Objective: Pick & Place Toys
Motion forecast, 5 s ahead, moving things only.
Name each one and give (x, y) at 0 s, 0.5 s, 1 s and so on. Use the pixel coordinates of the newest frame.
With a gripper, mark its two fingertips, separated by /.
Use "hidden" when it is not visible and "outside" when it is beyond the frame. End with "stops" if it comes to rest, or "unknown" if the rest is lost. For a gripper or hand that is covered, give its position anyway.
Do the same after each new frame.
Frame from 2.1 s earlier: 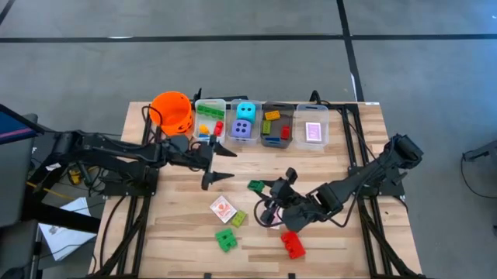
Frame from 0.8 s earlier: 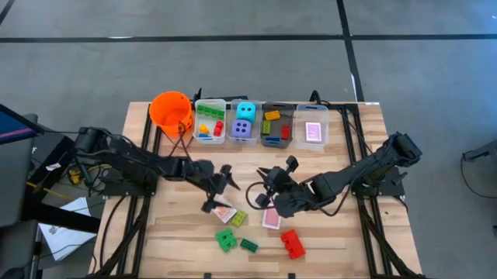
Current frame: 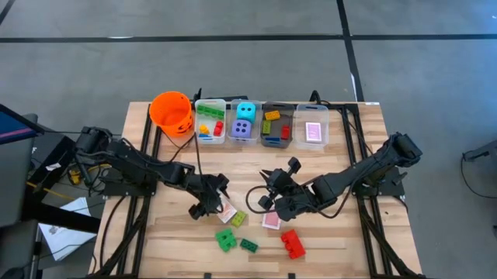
green toy block: (224, 236) (224, 236) (224, 236) (224, 236) (225, 236) (229, 233) (234, 229) (234, 229) (234, 229) (228, 210) (213, 165)
robot's left gripper: (229, 199)/(217, 213) (238, 206)/(227, 221) (237, 207)/(228, 224) (220, 222)/(214, 240) (222, 226)/(218, 244) (222, 216)/(222, 234) (226, 219)/(226, 234) (231, 217)/(228, 233) (233, 222)/(230, 237) (235, 221)/(234, 230) (213, 162)/(218, 170)
robot's right gripper: (261, 172)/(262, 170) (261, 173)/(262, 171) (262, 177)/(264, 175) (262, 177)/(264, 175) (265, 188)/(267, 187) (267, 191)/(268, 189) (267, 191)/(268, 189) (267, 191)/(268, 189) (262, 188)/(263, 186) stops

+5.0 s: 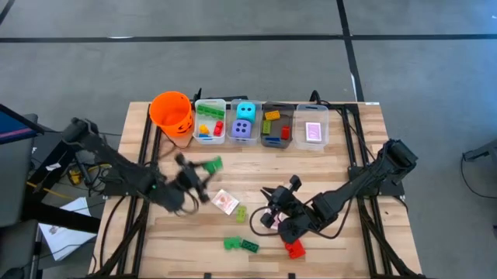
green toy block: (213, 165) (203, 122) (204, 116) (213, 128) stops
green toy block: (232, 243) (232, 243) (232, 243) (232, 243) (232, 243) (232, 243) (232, 243) (232, 243) (236, 237) (241, 227) (241, 209)
robot's left gripper: (213, 162)/(218, 170) (201, 119)/(207, 125) (200, 110)/(210, 117) (230, 148)/(232, 158) (229, 202)/(222, 219) (223, 220)/(219, 239) (232, 235)/(228, 254) (230, 232)/(227, 250) (232, 229)/(231, 245) (238, 220)/(239, 229) (243, 210)/(243, 220)
robot's right gripper: (261, 189)/(263, 188) (258, 192)/(259, 190) (259, 191)/(260, 189) (268, 195)/(269, 193) (276, 205)/(278, 203) (274, 199)/(275, 197) stops

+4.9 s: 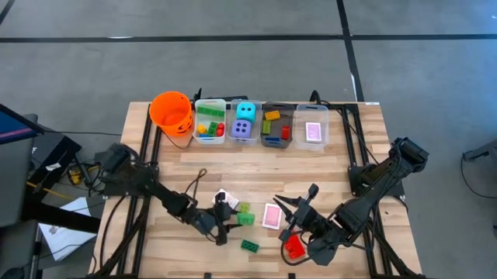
green toy block: (245, 219) (225, 166) (206, 126) (204, 117) (211, 126) stops
robot's left gripper: (242, 215)/(243, 224) (224, 163)/(227, 172) (195, 123)/(202, 129) (197, 115)/(206, 120) (215, 135)/(222, 144) (235, 184)/(227, 198) (236, 188)/(229, 204) stops
robot's right gripper: (274, 197)/(275, 195) (273, 195)/(275, 193) (273, 193)/(274, 192) (273, 193)/(274, 192) (271, 193)/(272, 191) (268, 193)/(269, 191) (287, 199)/(288, 198) (294, 224)/(295, 223) (292, 238)/(296, 234) (289, 249)/(298, 241) (300, 261)/(308, 254)

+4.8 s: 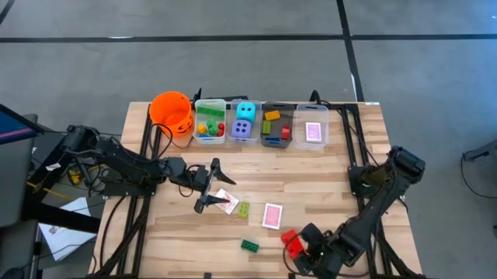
robot's right gripper: (297, 258)/(305, 251) (298, 256)/(306, 248) (293, 253)/(305, 243) (293, 256)/(309, 244) (294, 263)/(310, 250) (286, 264)/(302, 253) (288, 260)/(305, 250) (288, 254)/(305, 244) (286, 251)/(302, 241) (284, 248)/(300, 237) (283, 248)/(299, 237)

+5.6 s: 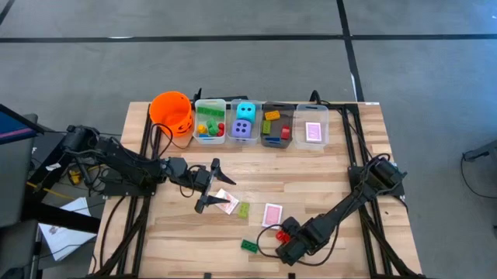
large red toy block: (287, 239) (287, 234) (288, 229) (288, 224) (288, 224) (287, 223) (287, 221) stops
robot's left gripper: (236, 185)/(231, 202) (237, 176)/(234, 192) (236, 165)/(238, 176) (236, 167)/(237, 180) (237, 174)/(236, 187) stops
robot's right gripper: (287, 248)/(298, 240) (288, 230)/(295, 223) (287, 213)/(289, 210) (286, 227)/(297, 218) (285, 233)/(298, 222) (285, 233)/(302, 222) (282, 231)/(299, 220) (288, 231)/(303, 222) (290, 231)/(299, 226) (289, 230)/(290, 229) (288, 226)/(288, 226)

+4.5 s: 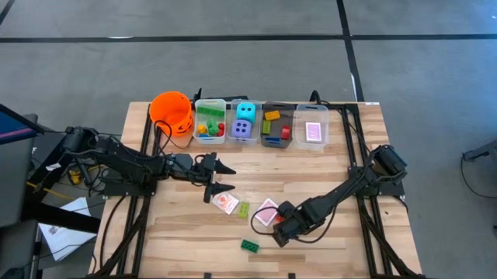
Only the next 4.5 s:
large red toy block: (284, 220) (285, 218) (276, 208) (257, 201) (242, 197) (236, 195) (232, 193) (232, 192) (231, 193) (217, 159)
robot's left gripper: (236, 174)/(235, 188) (236, 174)/(235, 188) (237, 162)/(238, 176) (238, 177)/(233, 193) (237, 179)/(233, 197) (237, 178)/(233, 195) (237, 181)/(232, 196) (236, 185)/(234, 192) (234, 191)/(232, 198) (225, 161)/(227, 168)
robot's right gripper: (289, 230)/(290, 229) (288, 226)/(288, 226) (279, 214)/(279, 214) (263, 213)/(263, 213) (247, 207)/(247, 207) (242, 204)/(242, 204) (237, 204)/(237, 204) (237, 203)/(237, 201) (240, 208)/(241, 204) (240, 207)/(241, 204)

